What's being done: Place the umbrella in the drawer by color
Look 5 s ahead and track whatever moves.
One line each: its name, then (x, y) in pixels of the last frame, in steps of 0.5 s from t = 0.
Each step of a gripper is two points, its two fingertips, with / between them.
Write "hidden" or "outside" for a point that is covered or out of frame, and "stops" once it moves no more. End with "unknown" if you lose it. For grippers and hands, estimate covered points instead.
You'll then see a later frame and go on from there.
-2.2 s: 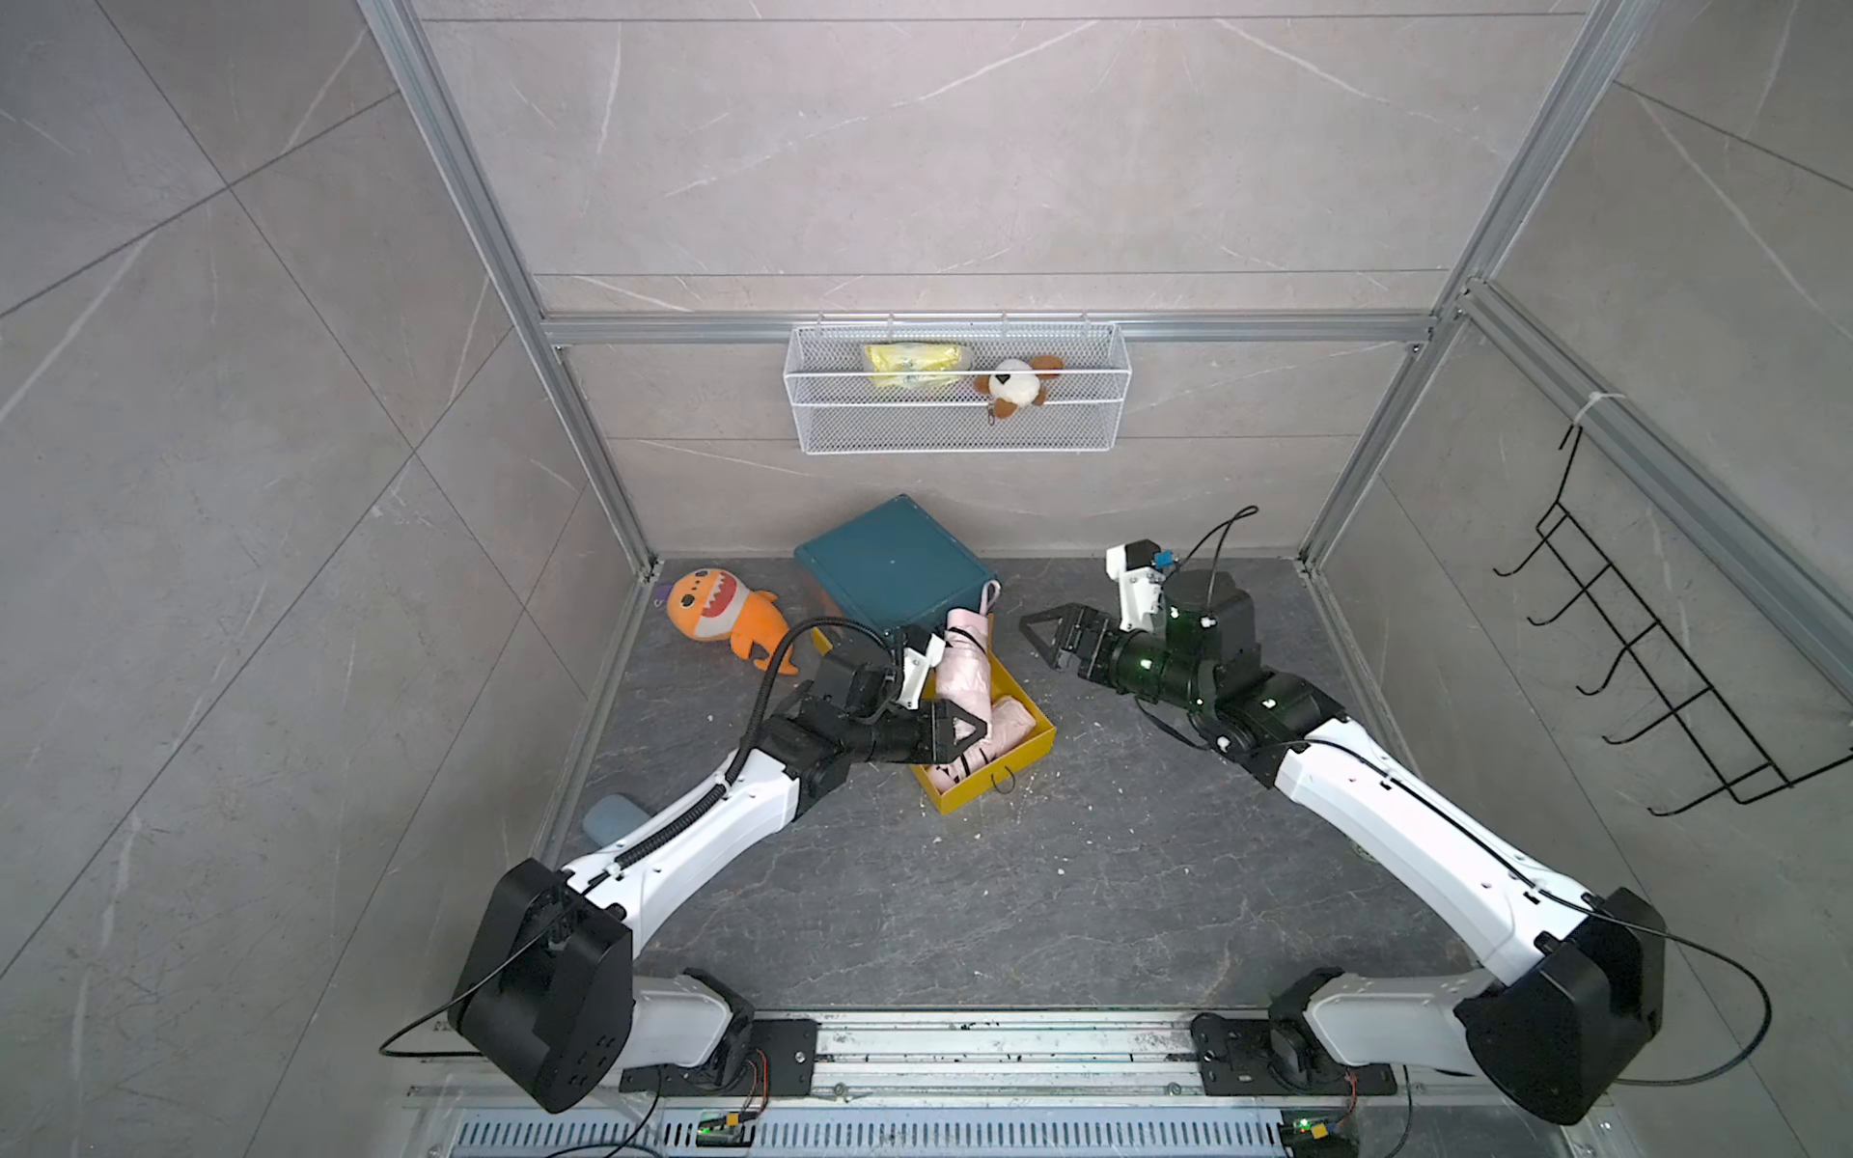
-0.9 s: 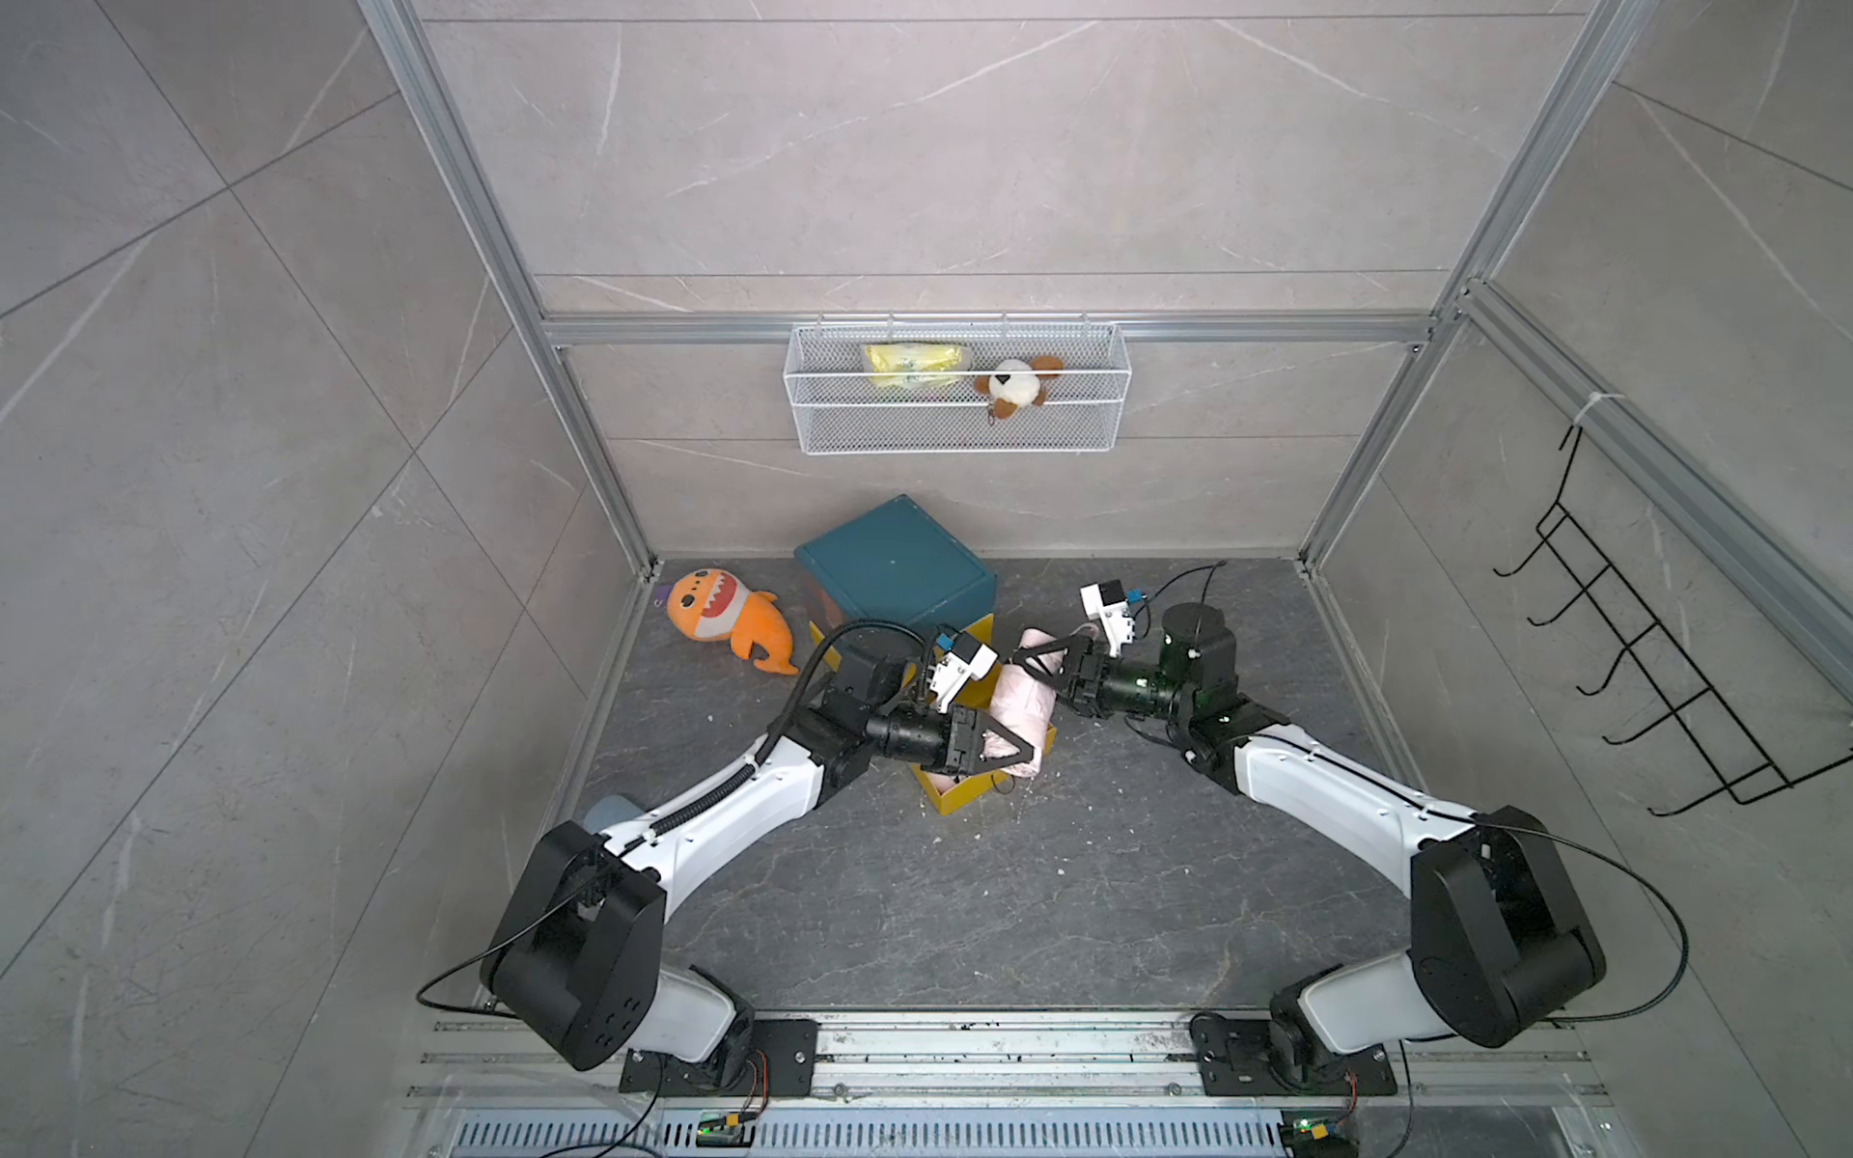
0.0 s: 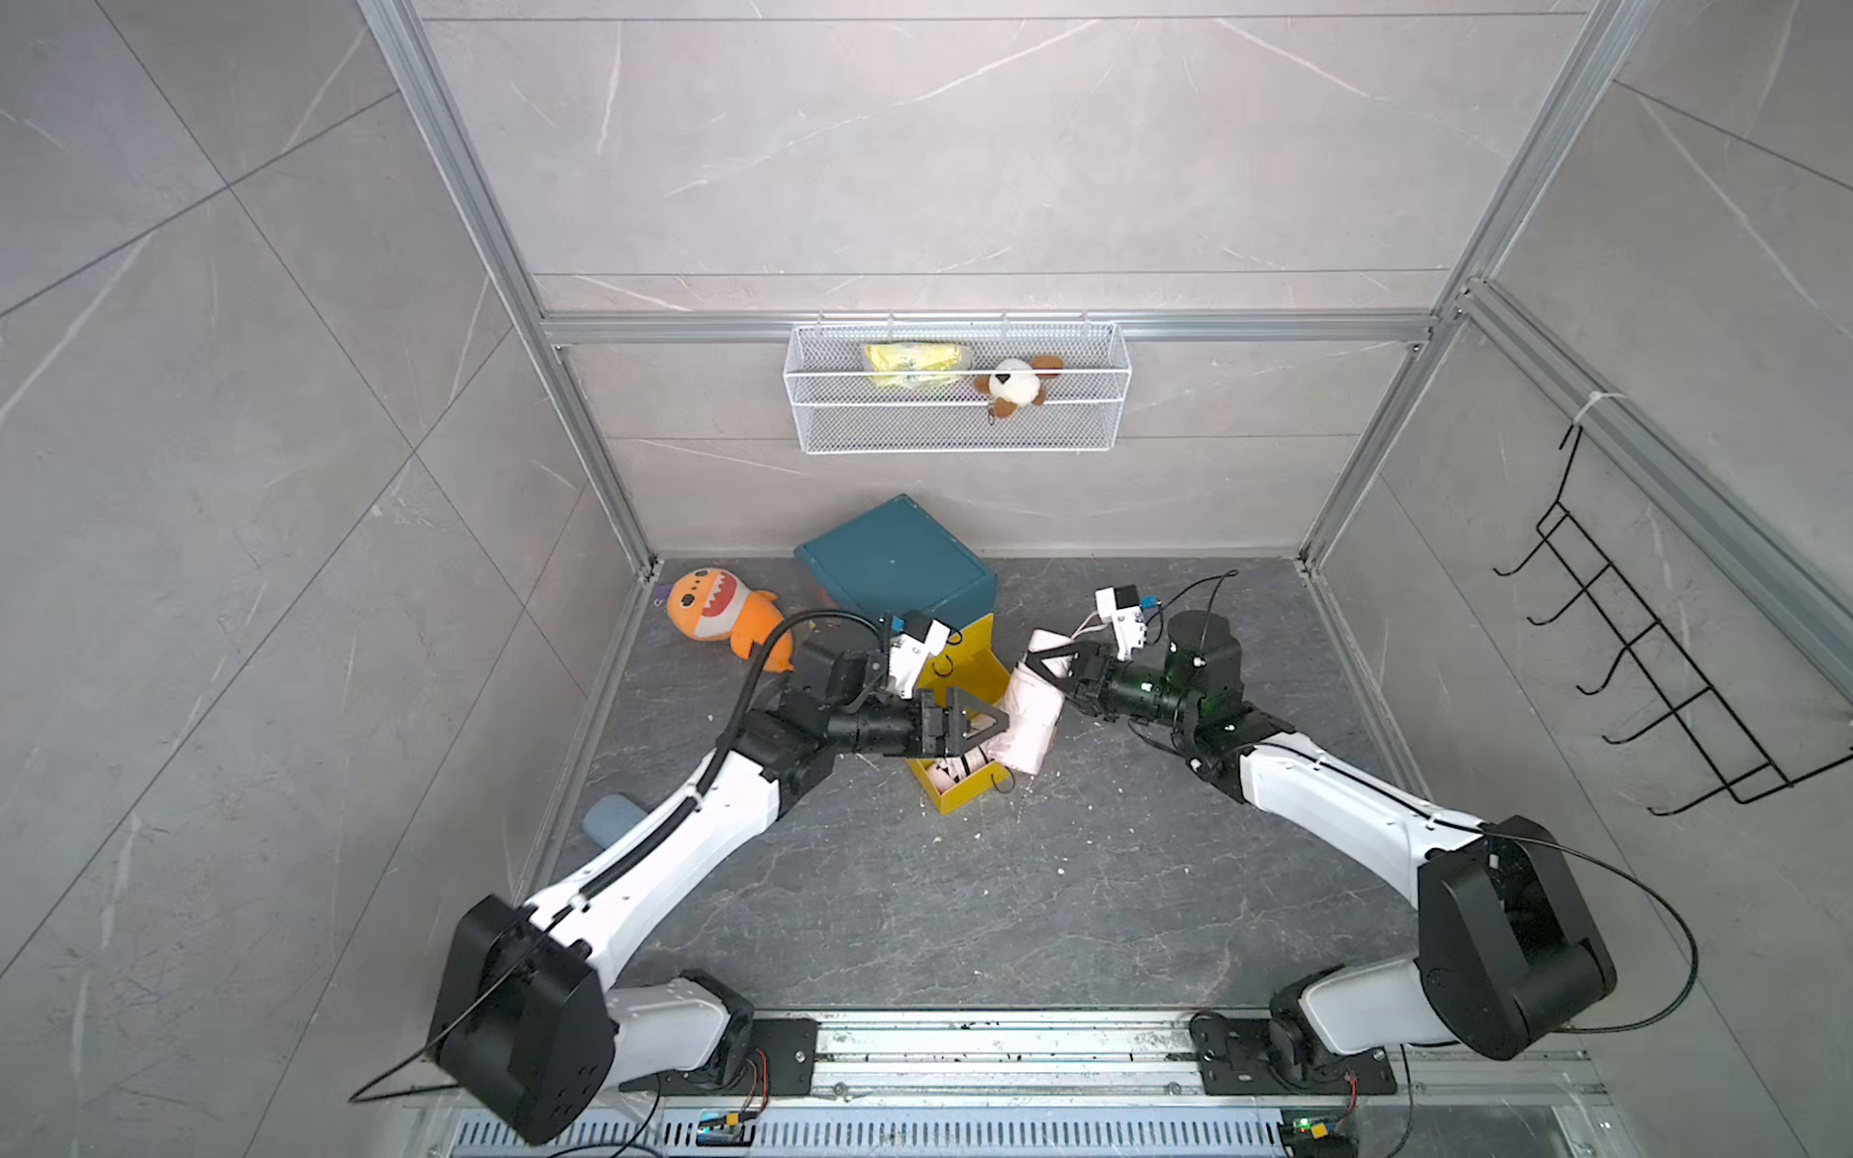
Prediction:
pink folded umbrella: (1031, 703) (1006, 703) (979, 698) (960, 698) (953, 701) stops
robot's left gripper: (971, 726)/(1007, 723) (904, 722)/(955, 721) (890, 739)/(943, 736) (889, 743)/(942, 740) (888, 746)/(942, 743) (888, 746)/(942, 743) (885, 744)/(939, 741) (870, 704)/(927, 696) (824, 637)/(881, 610) (818, 624)/(869, 590) (827, 613)/(872, 581)
robot's right gripper: (1027, 659)/(1035, 668) (1016, 656)/(1026, 665) (988, 662)/(998, 672) (968, 661)/(978, 670) (965, 670)/(975, 680) (964, 671)/(978, 684) (968, 660)/(1000, 688) (995, 640)/(1040, 659) (1015, 697)/(1071, 696) (1016, 789)/(1069, 775) (992, 807)/(1044, 792)

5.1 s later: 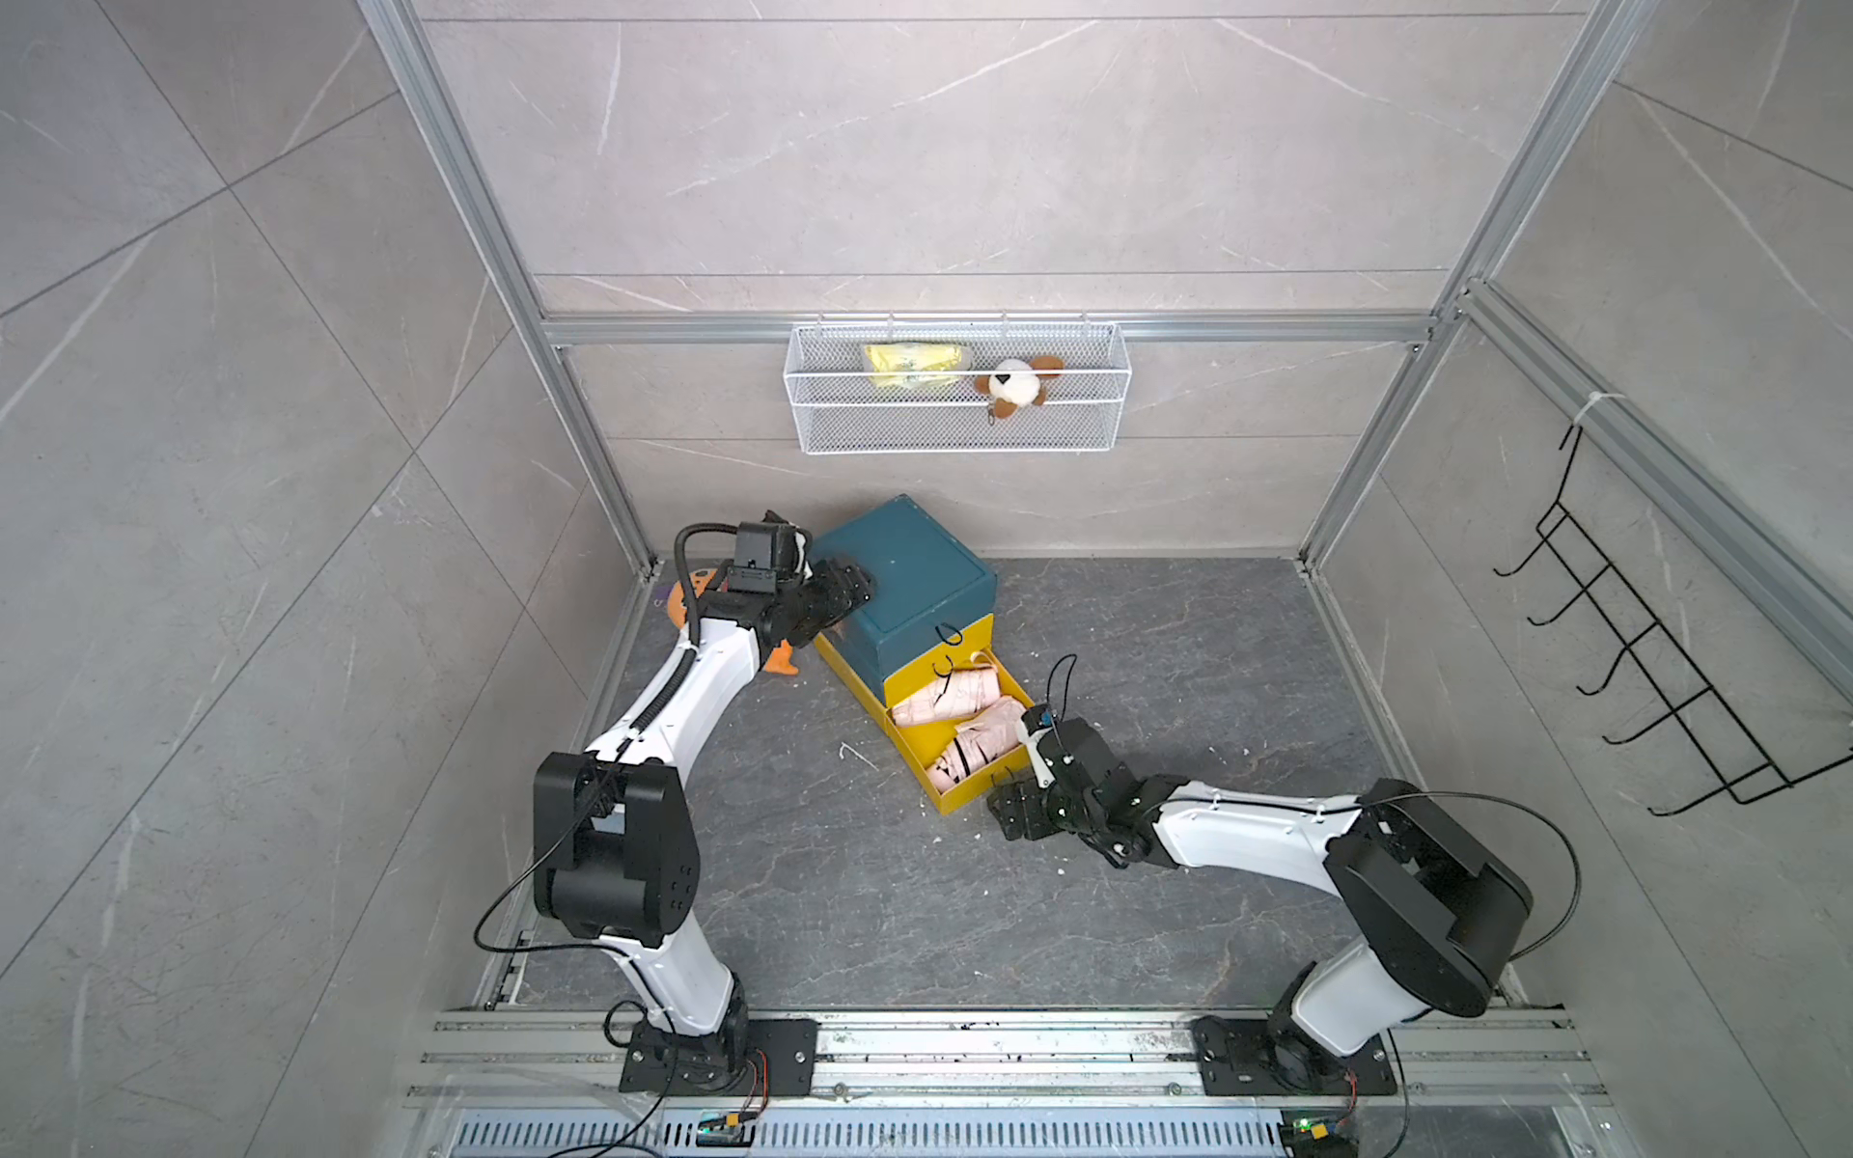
pink umbrella with black stripes: (979, 744) (976, 742) (976, 739) (973, 731) (953, 707) (938, 689) hidden hidden hidden hidden hidden
yellow drawer: (961, 724) (959, 721) (958, 718) (956, 713) (940, 692) (926, 670) (917, 654) stops
robot's right gripper: (989, 803)/(1040, 788) (983, 784)/(1024, 773) (993, 775)/(1007, 771) (992, 766)/(1001, 764) (970, 744)/(978, 742) (951, 716)/(962, 716) (938, 692)/(958, 697) (934, 689)/(963, 698) (953, 685)/(1002, 695) (983, 627)/(1040, 631) (972, 519)/(1028, 527)

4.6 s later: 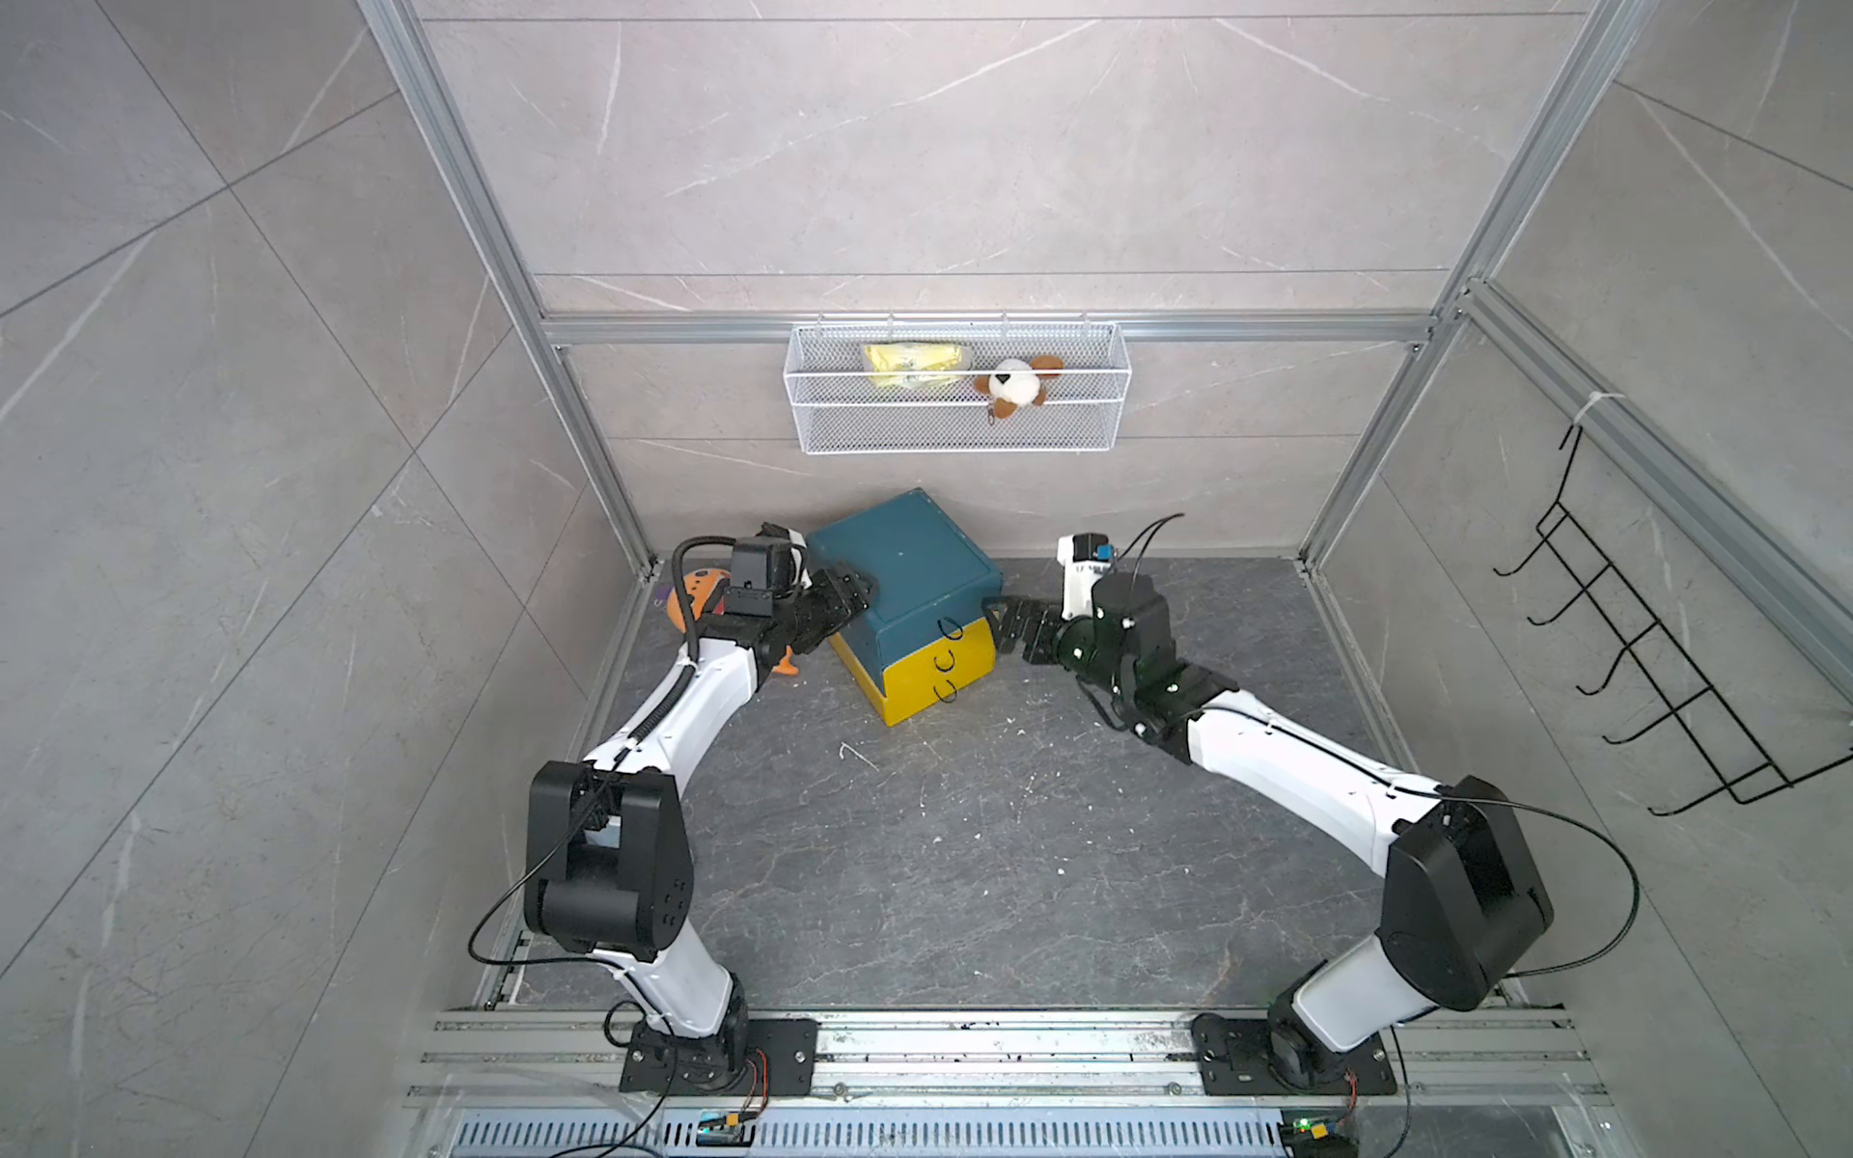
yellow drawer: (915, 648) (915, 648) (915, 648) (929, 648) (964, 669) (982, 698) (987, 713) stops
teal and yellow drawer cabinet: (909, 599) (909, 599) (909, 599) (924, 602) (961, 625) (985, 657) (990, 672) stops
robot's left gripper: (837, 614)/(875, 585) (838, 610)/(876, 581) (845, 610)/(883, 580) (863, 602)/(903, 576) (896, 619)/(941, 599) (917, 654)/(965, 639) (855, 681)/(925, 666) (736, 655)/(823, 648) (699, 743)/(774, 738) (691, 741)/(764, 731) (677, 724)/(748, 709)
robot's right gripper: (985, 601)/(1042, 604) (968, 523)/(1022, 531) (942, 552)/(988, 562) (956, 584)/(1000, 596) (990, 624)/(1035, 636) (1016, 669)/(1065, 677) (1028, 695)/(1086, 694) (1104, 657)/(1182, 643) (1140, 727)/(1219, 715) (1179, 723)/(1259, 726) (1172, 707)/(1246, 709)

